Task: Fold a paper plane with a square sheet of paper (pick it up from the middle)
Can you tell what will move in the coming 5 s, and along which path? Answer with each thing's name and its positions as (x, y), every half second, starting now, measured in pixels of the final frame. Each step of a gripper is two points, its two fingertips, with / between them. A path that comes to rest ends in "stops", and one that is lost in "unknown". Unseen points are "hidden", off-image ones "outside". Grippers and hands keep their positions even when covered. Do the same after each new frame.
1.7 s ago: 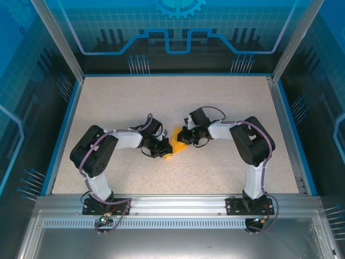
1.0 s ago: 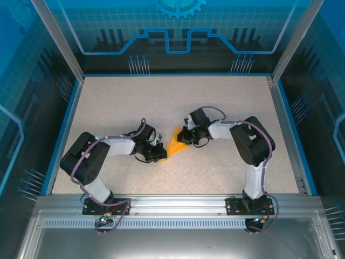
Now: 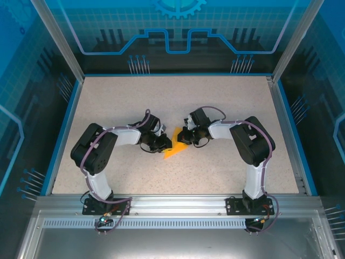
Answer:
orange folded paper: (177, 142) (177, 142) (178, 142) (180, 142) (182, 144) (184, 146) (185, 146) (186, 146) (187, 147) (189, 149) (189, 149)
robot's left gripper: (170, 149)/(172, 148) (170, 150)/(171, 150) (170, 150)/(171, 150) (170, 150)/(171, 150) (174, 155)/(175, 154) (177, 157)/(178, 156) (178, 157)/(179, 156) (179, 157)/(180, 156) (180, 157)/(181, 156) (184, 160)/(185, 159) (180, 164)/(183, 163)
robot's right gripper: (178, 141)/(178, 141) (178, 140)/(178, 141) (174, 141)/(174, 141) (185, 133)/(185, 133) (193, 124)/(193, 125) (194, 138)/(195, 139) (197, 131)/(199, 133) (199, 137)/(202, 138) (191, 142)/(192, 142) (186, 146)/(187, 147) (185, 148)/(185, 148)

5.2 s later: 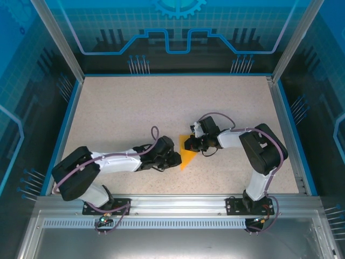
robot's left gripper: (175, 162)/(180, 161) (176, 151)/(177, 150) (184, 145)/(186, 144) (185, 149)/(186, 149) stops
robot's right gripper: (185, 149)/(185, 149) (186, 150)/(186, 150) (195, 145)/(197, 146) (197, 147)/(201, 149) (197, 150)/(201, 152) (195, 147)/(198, 149) (196, 148)/(201, 150) stops

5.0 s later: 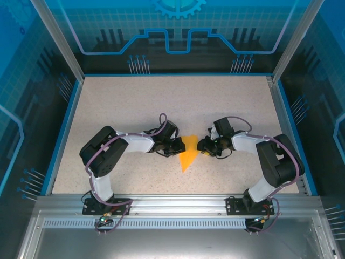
robot's left gripper: (183, 151)/(184, 150) (183, 151)/(184, 150) (183, 151)/(184, 150) (183, 151)/(183, 150) (182, 150)/(183, 150) (181, 150)/(182, 149) (181, 150)/(182, 149) (181, 150)/(182, 149) (179, 151)/(181, 149) (166, 144)/(170, 142) (145, 146)/(152, 142)
robot's right gripper: (197, 150)/(201, 152) (197, 150)/(200, 152) (195, 149)/(198, 151) (194, 144)/(198, 146) (194, 147)/(198, 149) (191, 148)/(195, 150) (190, 150)/(194, 153) (187, 149)/(191, 152) (187, 147)/(188, 148) (194, 136)/(195, 136) (200, 142)/(201, 141)

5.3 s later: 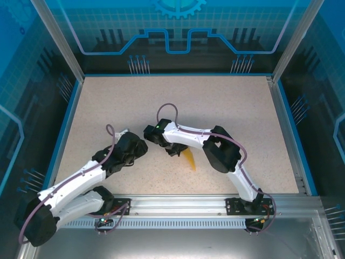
orange folded paper: (182, 151) (177, 152) (175, 152) (175, 152) (175, 152) (175, 152) (175, 152) (179, 154) stops
robot's left gripper: (136, 149)/(143, 145) (125, 153)/(135, 146) (138, 156)/(149, 151) (146, 154)/(157, 149) (148, 154)/(158, 149) (152, 152)/(162, 148) (152, 152)/(163, 147) (150, 152)/(161, 147) (150, 153)/(161, 148) (152, 153)/(163, 148) (153, 154)/(164, 149)
robot's right gripper: (183, 148)/(185, 148) (165, 155)/(176, 151) (179, 150)/(184, 150) (178, 147)/(183, 147) (182, 144)/(184, 145) (188, 148)/(191, 149) (173, 138)/(180, 139) (179, 145)/(180, 145) (187, 141)/(192, 142) (181, 154)/(182, 154) (184, 158)/(185, 158)

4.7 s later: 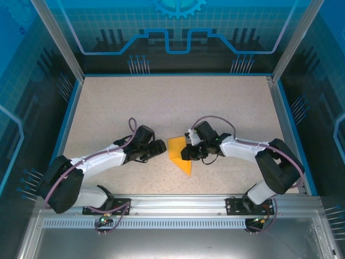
robot's left gripper: (153, 153)/(163, 149) (155, 154)/(166, 149) (169, 154)/(178, 150) (176, 154)/(179, 153) (178, 152)/(179, 152) stops
robot's right gripper: (181, 158)/(183, 158) (188, 159)/(189, 159) (189, 159)/(189, 159) (189, 159)/(190, 159) (192, 154)/(196, 154) (189, 165)/(195, 161) (184, 170)/(190, 164) (184, 168)/(188, 164) (184, 167)/(189, 163) (184, 166)/(190, 162) (187, 166)/(194, 161)

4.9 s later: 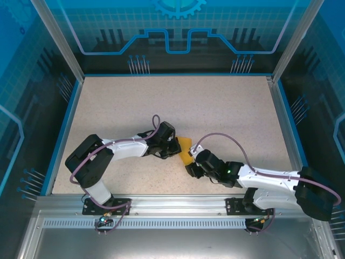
robot's right gripper: (188, 165)/(195, 160) (181, 167)/(187, 162) (183, 167)/(187, 163) (184, 165)/(187, 163) (184, 165)/(188, 162) (185, 164)/(186, 163) (188, 162)/(188, 162) (186, 160)/(186, 160) (188, 163)/(189, 163) stops

